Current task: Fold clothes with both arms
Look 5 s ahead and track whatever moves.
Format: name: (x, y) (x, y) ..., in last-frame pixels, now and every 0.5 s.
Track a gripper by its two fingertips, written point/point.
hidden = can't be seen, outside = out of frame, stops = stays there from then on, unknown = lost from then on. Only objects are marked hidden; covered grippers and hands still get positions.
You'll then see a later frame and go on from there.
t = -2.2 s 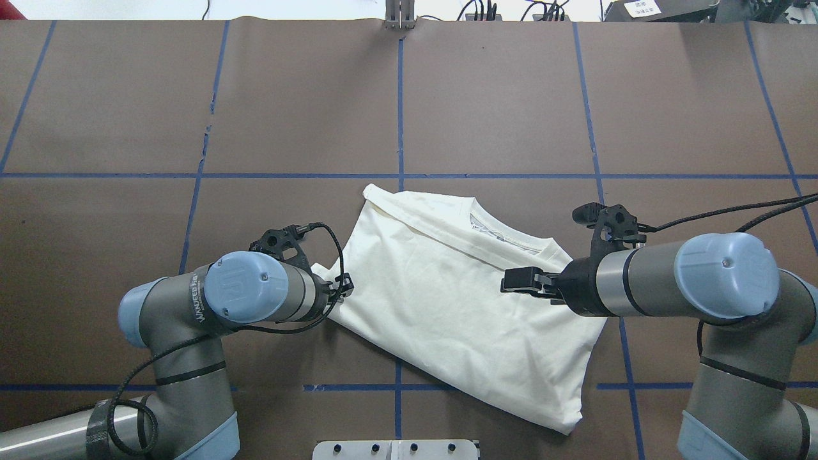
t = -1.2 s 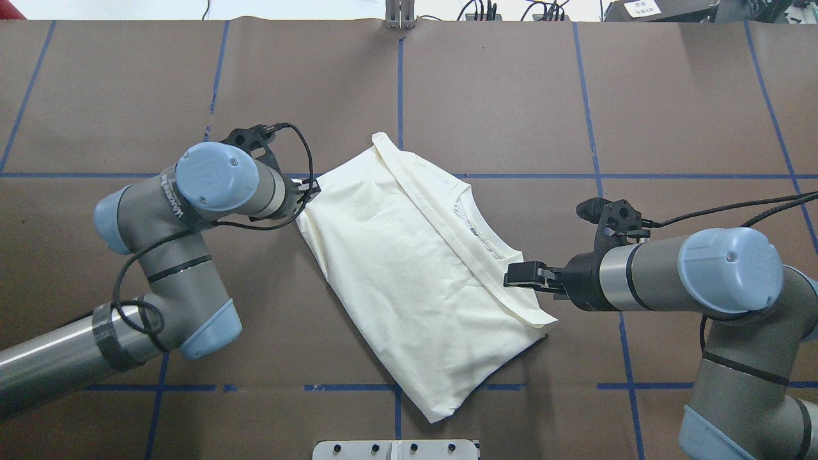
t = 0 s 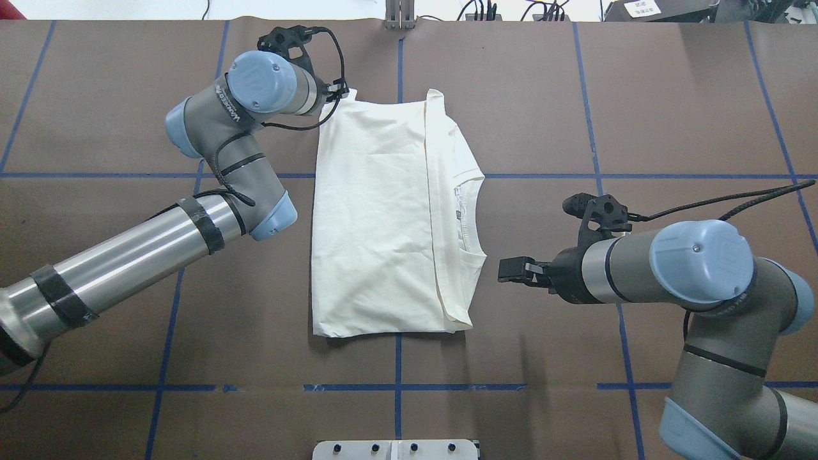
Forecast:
robot's left gripper: (315, 102)/(334, 96) (273, 110)/(316, 102) (248, 131)/(294, 123) (246, 137)/(292, 129) (248, 138)/(294, 129) (254, 145)/(300, 136) (264, 153)/(310, 142) (266, 158)/(312, 147) (263, 211)/(304, 193) (299, 304)/(339, 278) (317, 324)/(354, 299)
robot's right gripper: (499, 275)/(546, 286) (451, 268)/(503, 270) (426, 287)/(475, 282) (435, 307)/(482, 298) (444, 311)/(492, 301) (470, 301)/(517, 291) (508, 298)/(557, 286) (483, 258)/(532, 247) (448, 245)/(497, 240) (442, 245)/(490, 243) (442, 243)/(490, 241)

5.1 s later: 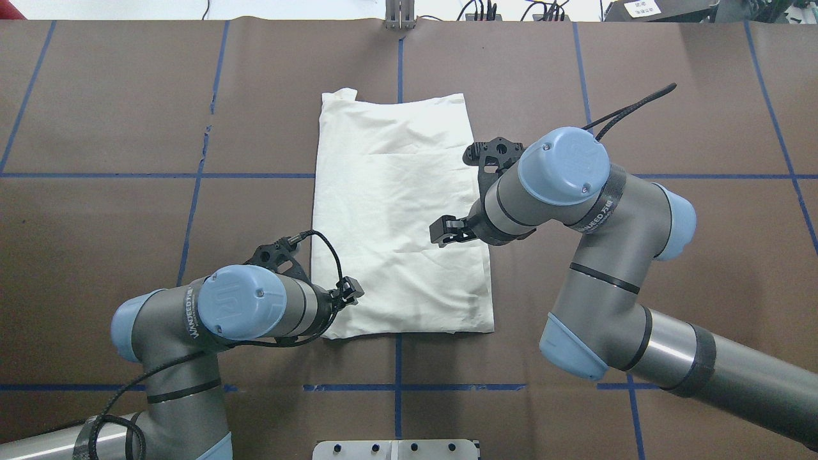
white t-shirt: (400, 217) (400, 217) (400, 219) (400, 220) (400, 222) (400, 222) (400, 222) (400, 222) (400, 223) (399, 224) (396, 263)
robot's left gripper: (316, 324)/(353, 300) (309, 326)/(346, 302) (315, 324)/(341, 307) (329, 321)/(332, 319) (331, 323)/(334, 321) (332, 324)/(334, 323) (331, 324)/(334, 323) (332, 324)/(335, 323) (331, 325)/(333, 323) (334, 324)/(337, 323) (329, 373)/(332, 371)
robot's right gripper: (442, 242)/(491, 240) (443, 240)/(491, 238) (443, 240)/(492, 239) (443, 240)/(492, 239) (431, 251)/(480, 262) (432, 285)/(477, 308) (445, 308)/(488, 332) (448, 323)/(489, 345) (461, 331)/(470, 336) (459, 323)/(462, 325) (469, 352)/(472, 353)

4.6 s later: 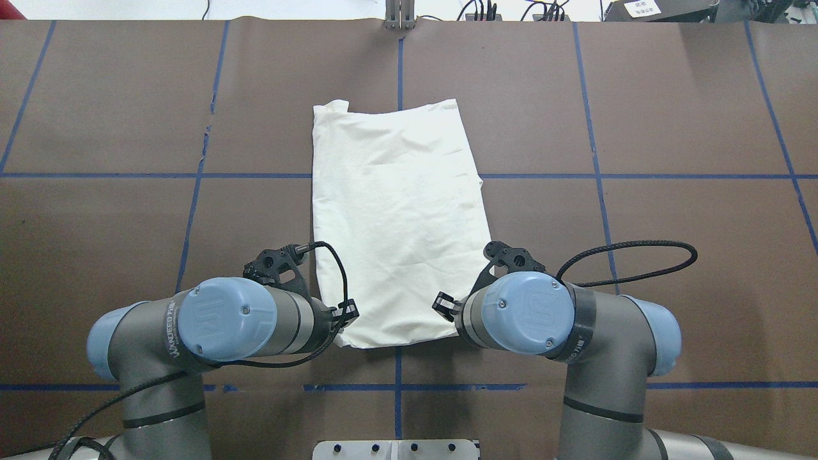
white t-shirt: (399, 225) (395, 279) (390, 285) (392, 244) (389, 232) (386, 219) (385, 209) (383, 206) stops
robot's left gripper: (336, 327)/(339, 326) (321, 392)/(324, 391) (325, 392)/(328, 391) (325, 268)/(327, 266) (317, 201)/(320, 200) (317, 182)/(320, 181) (311, 171)/(314, 170) (311, 167)/(314, 165) (270, 135)/(303, 123) (297, 165)/(333, 144) (315, 196)/(348, 171)
robot's right gripper: (460, 323)/(463, 325) (470, 368)/(473, 370) (457, 352)/(459, 353) (448, 253)/(450, 254) (426, 181)/(428, 182) (425, 165)/(427, 166) (431, 157)/(433, 158) (432, 155)/(437, 158) (432, 128)/(468, 151) (443, 111)/(484, 133) (448, 104)/(490, 125)

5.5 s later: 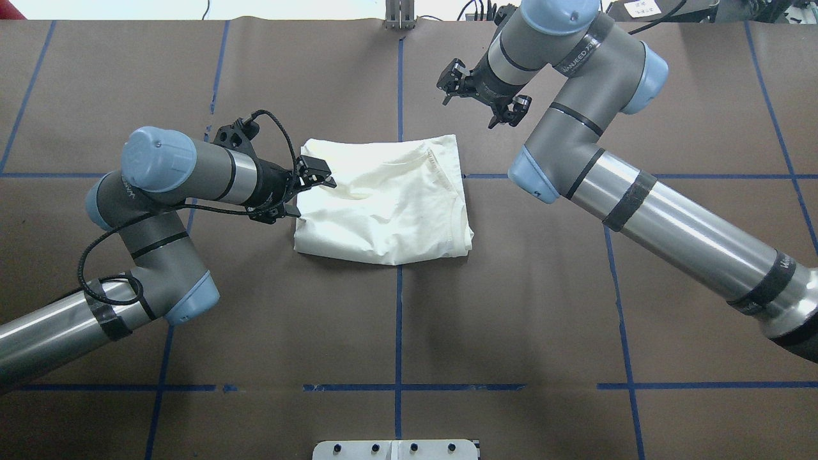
robot's left gripper: (301, 211)/(334, 184) (300, 213)/(332, 186) (300, 215)/(332, 188) (295, 218)/(327, 190) (301, 229)/(334, 202) (312, 243)/(345, 216) (333, 275)/(367, 251) (335, 287)/(371, 265) (299, 299)/(336, 281) (192, 232)/(229, 220) outside/(38, 152)
robot's right gripper: (448, 103)/(489, 124) (449, 105)/(490, 126) (449, 105)/(491, 126) (448, 104)/(490, 125) (449, 105)/(490, 126) (450, 106)/(492, 127) (452, 107)/(493, 128) (452, 108)/(493, 129) (453, 109)/(494, 130) (494, 111)/(536, 129) (606, 112)/(656, 117)

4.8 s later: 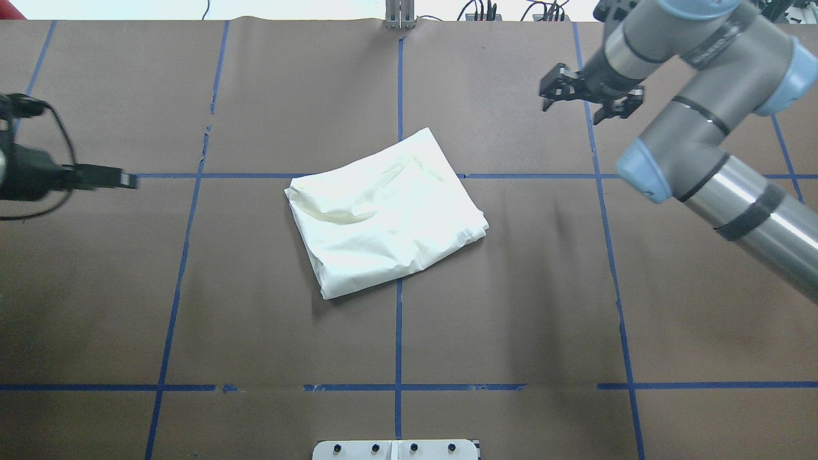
robot's left gripper: (91, 181)/(131, 181) outside outside outside outside outside outside outside outside stops
robot's right gripper: (549, 109)/(595, 120) (696, 126)/(748, 124) (810, 165)/outside outside outside outside outside outside outside outside outside

